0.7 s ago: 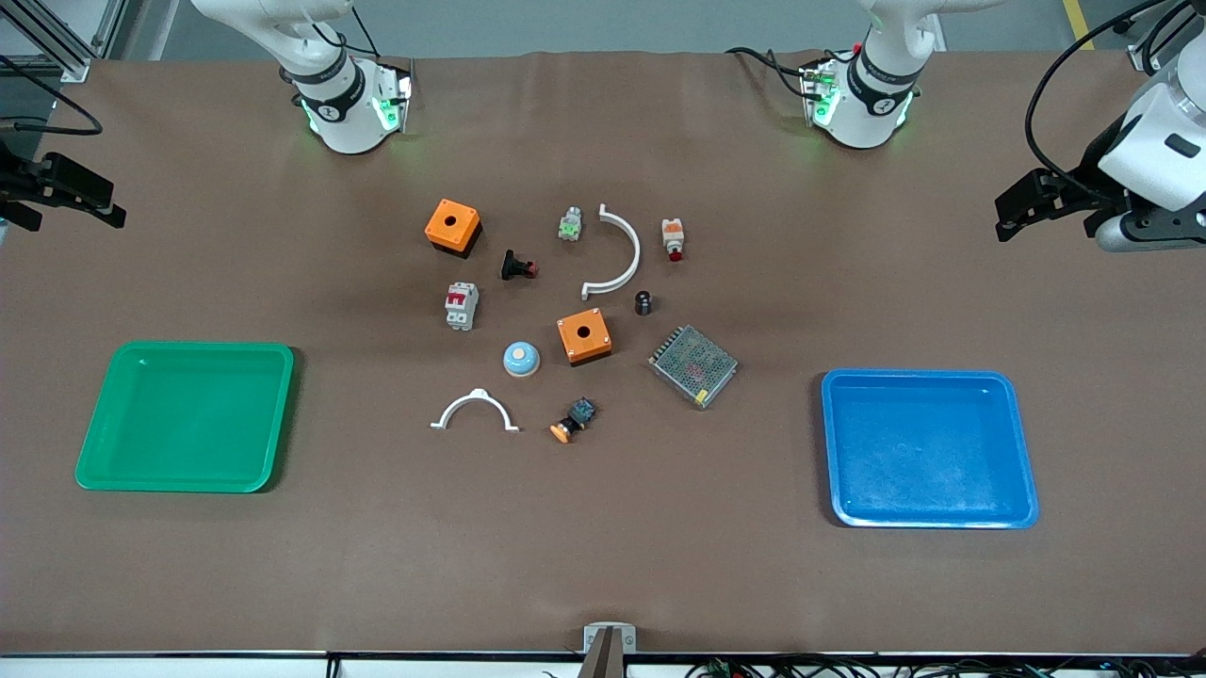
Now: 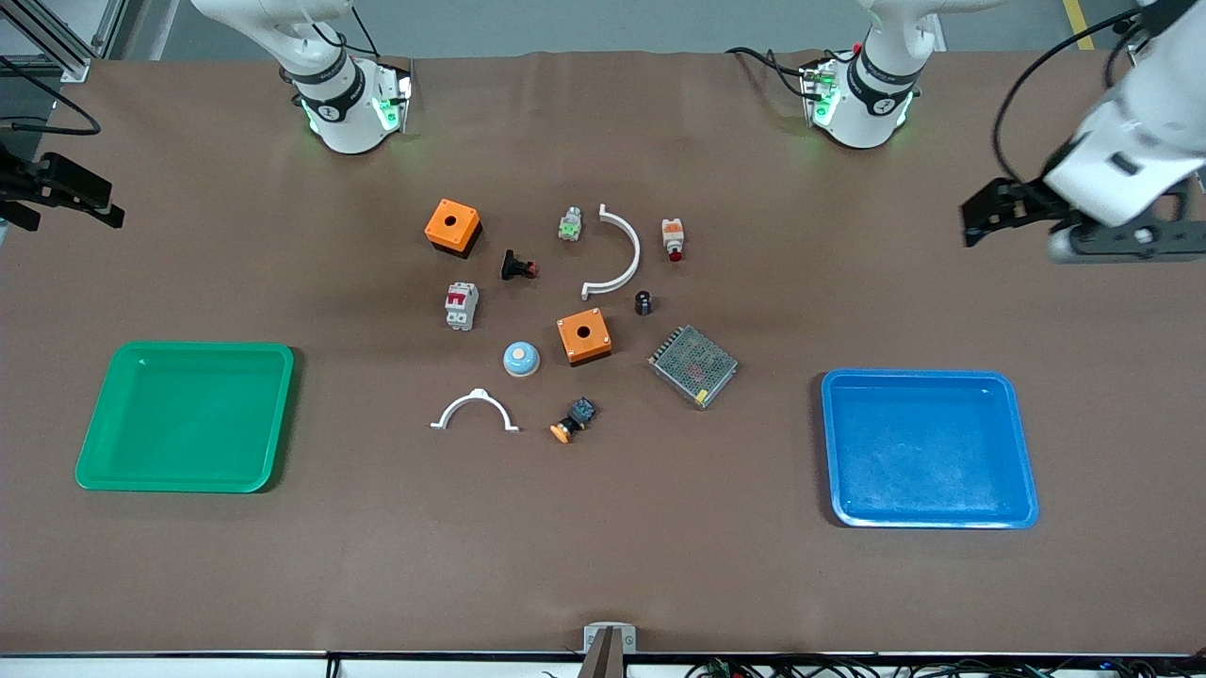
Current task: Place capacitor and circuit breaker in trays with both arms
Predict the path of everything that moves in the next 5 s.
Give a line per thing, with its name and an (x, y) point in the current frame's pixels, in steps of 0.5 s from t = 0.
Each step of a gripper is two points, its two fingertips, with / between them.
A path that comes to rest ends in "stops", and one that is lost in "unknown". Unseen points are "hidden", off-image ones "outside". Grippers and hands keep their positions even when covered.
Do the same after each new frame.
small black cylindrical capacitor: (643, 301) (643, 301) (643, 301) hidden hidden hidden hidden hidden hidden (881, 423) (888, 437)
white circuit breaker with red switch: (460, 305) (460, 305) (460, 305) (460, 305) (460, 305) (460, 305) (460, 305) (460, 305) (436, 319) (365, 349) (208, 386)
robot's left gripper: (968, 241)/(1047, 240) (773, 272)/(840, 264) (660, 290)/(711, 274) (629, 302)/(668, 287) (630, 305)/(662, 294) (633, 305)/(658, 296) (638, 305)/(654, 299) (687, 334)/(705, 327) (828, 391)/(848, 385) (886, 430)/(905, 426) (886, 437)/(903, 433)
robot's right gripper: (40, 224)/(118, 221) (52, 255)/(124, 255) (135, 318)/(199, 314) (227, 301)/(286, 302) (363, 277)/(417, 280) (408, 281)/(458, 282) (442, 291)/(490, 292) (440, 295)/(486, 297) (452, 301)/(472, 302) (359, 342)/(379, 345) (192, 376)/(213, 379)

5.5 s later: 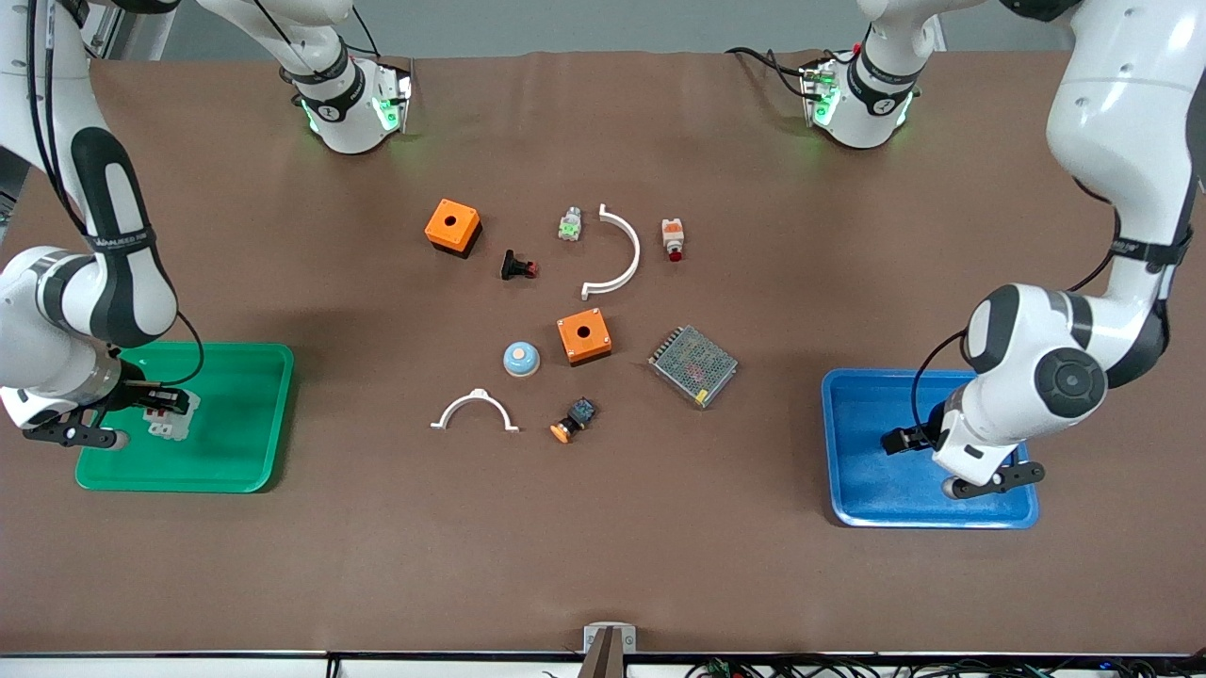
robot's left gripper: (894, 448)/(945, 435) (955, 397)/(1022, 380) (997, 309)/(1077, 295) (1069, 242)/(1160, 234) (1089, 211)/(1183, 207) (1082, 210)/(1174, 207) (1081, 210)/(1174, 207) (1070, 207)/(1159, 205) (1058, 192)/(1143, 189) (1032, 193)/(1116, 190) (1032, 195)/(1117, 192)
robot's right gripper: (160, 405)/(182, 408) (165, 408)/(186, 410) (169, 406)/(194, 408) (151, 407)/(202, 408) (174, 395)/(229, 396) (136, 329)/(200, 331) (60, 280)/(134, 281) (58, 285)/(131, 287) (37, 281)/(114, 284) (27, 250)/(105, 252) (37, 231)/(113, 232)

